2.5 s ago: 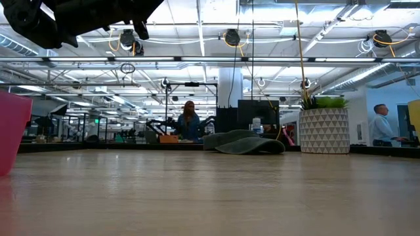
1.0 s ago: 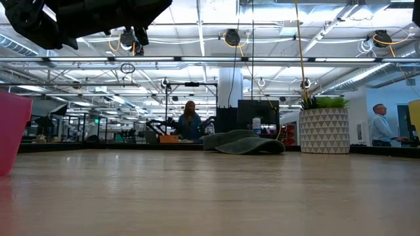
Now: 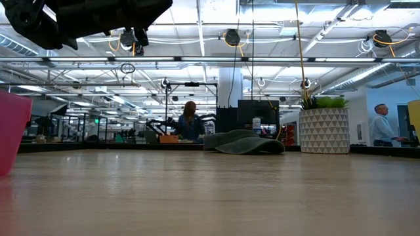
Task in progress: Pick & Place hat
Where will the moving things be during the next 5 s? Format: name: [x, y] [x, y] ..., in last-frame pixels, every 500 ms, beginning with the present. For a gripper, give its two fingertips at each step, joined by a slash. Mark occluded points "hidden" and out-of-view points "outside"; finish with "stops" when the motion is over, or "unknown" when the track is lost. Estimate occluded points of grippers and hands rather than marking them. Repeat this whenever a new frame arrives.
gray visor cap: [243, 143] [243, 143] [243, 143] [243, 143] [243, 143] [243, 143] [243, 143] [246, 144] [248, 143] [240, 141] [236, 136]
robot's left gripper: outside [173, 0]/outside [186, 29]/[187, 27] [195, 55]/[196, 53] [194, 43]/[195, 42] [168, 26]/[167, 24] [161, 34]/[160, 32] [161, 34]/[160, 32] [162, 34]/[162, 32] [165, 32]/[165, 30] [166, 30]/[165, 28]
robot's right gripper: outside [319, 74]/[320, 76] [280, 106]/[281, 105] [264, 106]/[264, 106] [246, 99]/[246, 99] [241, 123]/[241, 122] [241, 127]/[242, 126] [247, 134]/[247, 133] [247, 135]/[247, 135] [238, 127]/[238, 127] [234, 123]/[234, 124]

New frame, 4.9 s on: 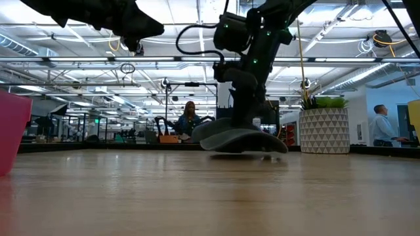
gray visor cap: [238, 136] [229, 134] [220, 136] [208, 141] [203, 144] stops
pink plastic bin: [12, 130] [12, 130] [12, 130] [12, 130] [12, 130] [12, 130] [12, 130] [11, 129] [10, 124] [8, 120] [7, 116]
robot's left gripper: [166, 30]/[165, 28] [166, 29]/[165, 27] [166, 19]/[165, 16] [165, 12]/[164, 10] [155, 1]/outside [136, 15]/[135, 11] [59, 73]/[58, 69] [11, 95]/[8, 91] [6, 104]/[2, 99] [19, 109]/[16, 105] [161, 45]/[160, 41]
robot's right gripper: [235, 124]/[235, 124] [227, 119]/[227, 119] [219, 123]/[219, 123] [201, 113]/[202, 113] [176, 79]/[179, 86] [187, 64]/[188, 69] [254, 37]/[253, 41] [274, 50]/[273, 53] stops

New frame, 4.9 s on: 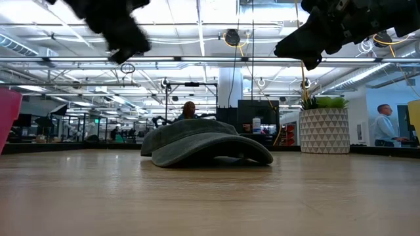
gray visor cap: [203, 144] [204, 144] [204, 145] [199, 136] [171, 91] [143, 46] [100, 23] [47, 15] [18, 17] hidden hidden
robot's left gripper: [141, 56]/[140, 53] [198, 79]/[198, 74] [203, 125]/[205, 121] [204, 135]/[204, 134] [205, 118]/[205, 118] [154, 41]/[154, 40] outside outside outside outside outside
robot's right gripper: [274, 50]/[273, 53] [277, 44]/[276, 47] [293, 29]/[290, 33] [295, 37]/[292, 41] [295, 39]/[292, 42] [296, 41]/[293, 44] [300, 34]/[297, 38] [294, 32]/[292, 36] [291, 36]/[289, 39] [291, 36]/[289, 39] [287, 35]/[286, 37]

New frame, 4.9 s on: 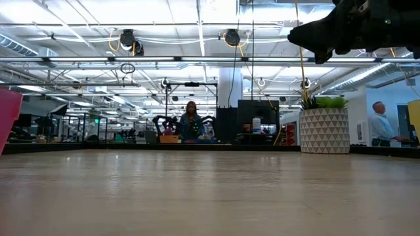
gray visor cap: hidden hidden hidden [9, 46] hidden hidden hidden hidden hidden hidden [4, 76]
pink plastic bin: [7, 116] [8, 121] [9, 125] [10, 129] stops
robot's right gripper: [288, 34]/[287, 37] [284, 39]/[283, 41] [284, 39]/[283, 41] [284, 38]/[283, 40] [284, 38]/[283, 40] [284, 38]/[283, 40] [284, 39]/[283, 41] [285, 49]/[284, 52] [291, 41]/[289, 45] stops

